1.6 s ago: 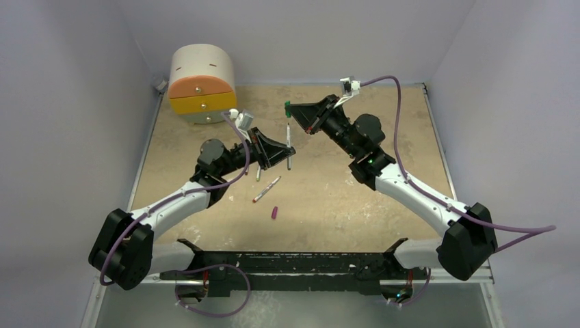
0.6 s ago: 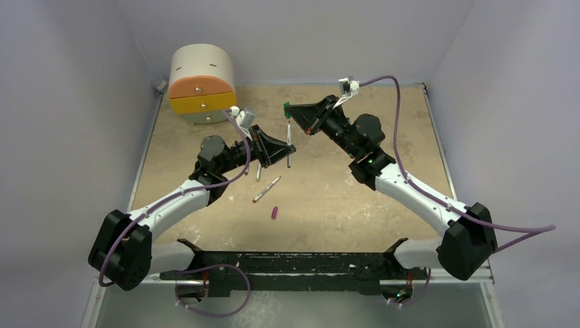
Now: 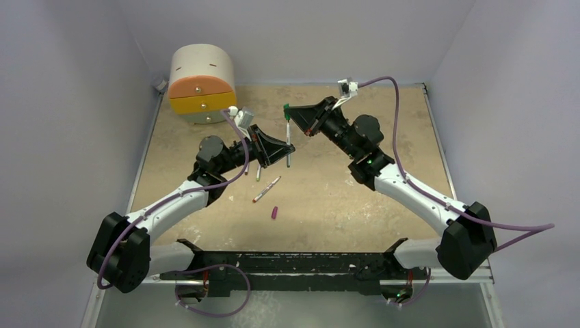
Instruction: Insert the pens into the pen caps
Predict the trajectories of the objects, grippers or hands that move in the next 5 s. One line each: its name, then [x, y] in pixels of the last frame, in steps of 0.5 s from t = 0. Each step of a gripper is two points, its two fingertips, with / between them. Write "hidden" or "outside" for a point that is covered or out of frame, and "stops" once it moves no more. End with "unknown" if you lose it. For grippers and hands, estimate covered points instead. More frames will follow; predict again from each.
robot's left gripper: [294, 146]/[294, 147] [293, 143]/[294, 144] [293, 143]/[294, 144] [294, 144]/[294, 145] [294, 144]/[294, 145] [294, 144]/[294, 145] [294, 143]/[294, 144] [294, 142]/[294, 143] [295, 138]/[296, 139] stops

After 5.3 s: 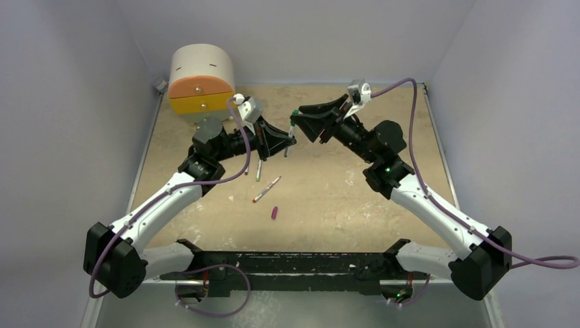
green pen cap: [295, 118] [295, 119] [295, 119] [297, 121] [300, 123] [302, 124] [301, 126] [302, 128] [298, 123] [295, 117] hidden
white pen with green tip: [290, 137] [289, 140] [289, 139] [291, 140] [294, 141] [295, 143] [295, 145] [295, 147] [293, 142] [283, 139] [258, 147]
robot's left gripper: [295, 138]/[296, 139] [294, 141]/[295, 142] [294, 139]/[294, 140] [297, 136]/[298, 138] [299, 139]/[300, 140] [300, 143]/[300, 144] [299, 143]/[300, 144] [299, 146]/[300, 147] [298, 140]/[299, 142] [288, 126]/[289, 127] [259, 145]/[261, 145]
robot's right gripper: [292, 114]/[299, 107] [287, 116]/[294, 108] [288, 115]/[288, 115] [291, 116]/[291, 116] [294, 120]/[294, 120] [293, 125]/[294, 124] [292, 126]/[292, 126] [293, 128]/[293, 128] [288, 135]/[292, 132] [294, 145]/[300, 140] [301, 147]/[305, 144]

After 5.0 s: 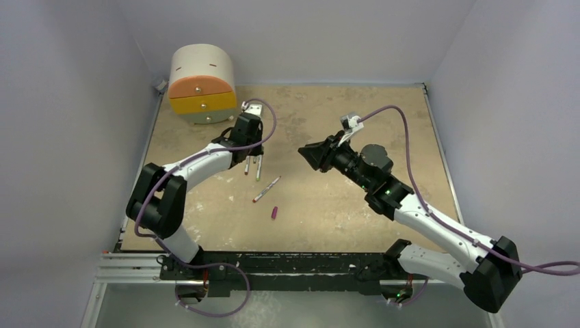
white pen with green tip: [256, 148] [254, 156] [254, 160] [255, 161] [256, 160] hidden hidden hidden hidden hidden hidden
white pen with magenta tip: [266, 189] [266, 189] [266, 189] [266, 189] [266, 189] [266, 189] [266, 189] [267, 189] [268, 185] [273, 161] [284, 152]
robot's left gripper: [258, 146]/[259, 147] [254, 158]/[256, 158] [253, 160]/[255, 160] [253, 158]/[256, 159] [268, 148]/[271, 149] [268, 179]/[274, 181] [265, 188]/[271, 191] [267, 188]/[270, 189] [269, 188]/[270, 189] [273, 159]/[274, 159] [286, 153]/[287, 153]
robot's right gripper: [300, 148]/[304, 145] [297, 153]/[302, 150] [297, 154]/[302, 152] [298, 154]/[302, 152] [298, 154]/[303, 152] [299, 155]/[304, 153] [299, 155]/[304, 153] [302, 152]/[307, 150] [321, 147]/[328, 147] [321, 166]/[330, 165] [293, 146]/[302, 140]

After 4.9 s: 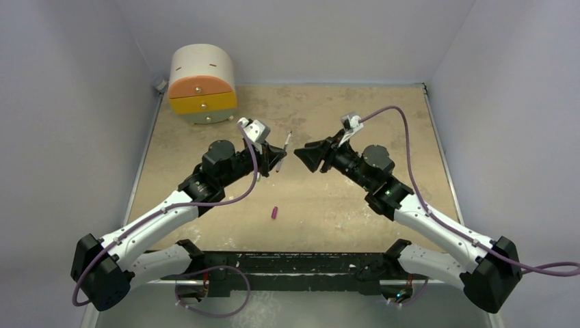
white pen with magenta tip: [284, 151] [286, 157] [287, 158] [286, 158] [259, 145] [241, 141] [236, 142] stops
robot's left gripper: [285, 151]/[286, 152] [289, 156]/[290, 157] [289, 157]/[290, 158] [290, 158]/[291, 159] [269, 143]/[271, 144] [241, 139]/[243, 139] stops
robot's right gripper: [296, 149]/[305, 144] [287, 142]/[295, 137] [288, 140]/[288, 140] [285, 140]/[285, 140] [292, 146]/[302, 141] [289, 196]/[289, 196] [282, 214]/[282, 214] [275, 216]/[275, 216] [267, 214]/[267, 214] [257, 200]/[263, 194] [265, 204]/[271, 195]

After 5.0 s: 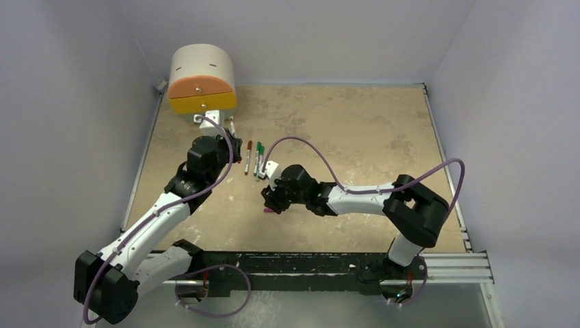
white pen with magenta tip: [235, 138] [234, 138] [234, 138] [234, 138] [236, 137] [252, 136] [277, 140] [288, 145] stops
magenta pen cap: [270, 210] hidden hidden hidden hidden [282, 147] [289, 118] [285, 112] stops
robot's left gripper: [238, 140]/[240, 140] [237, 139]/[239, 139] [237, 139]/[239, 139] [237, 139]/[239, 139] [237, 139]/[239, 139] [262, 132]/[263, 133] [287, 139]/[287, 141] [297, 144]/[297, 145] stops
robot's right gripper: [265, 204]/[270, 195] [264, 211]/[270, 200] [265, 211]/[271, 201] [266, 209]/[270, 202] [270, 207]/[270, 207] [284, 143]/[284, 143] [292, 112]/[292, 112] [286, 108]/[286, 108] stops

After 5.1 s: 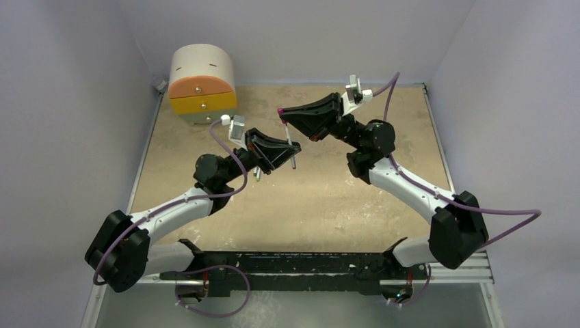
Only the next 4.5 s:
magenta pen cap: [282, 114] [283, 115] [283, 116] [285, 117] [289, 115] [291, 118] [291, 126] stops
robot's left gripper: [300, 145]/[300, 147] [299, 145]/[299, 147] [298, 144]/[299, 145] [298, 139]/[299, 140] [296, 135]/[297, 136] stops
robot's right gripper: [282, 111]/[282, 111] [283, 111]/[283, 111] [283, 113]/[283, 113] [285, 115]/[285, 115] [288, 116]/[288, 115] [289, 121]/[292, 112] [288, 113]/[295, 103] [288, 113]/[289, 111] [288, 114]/[288, 113] [291, 117]/[291, 117]

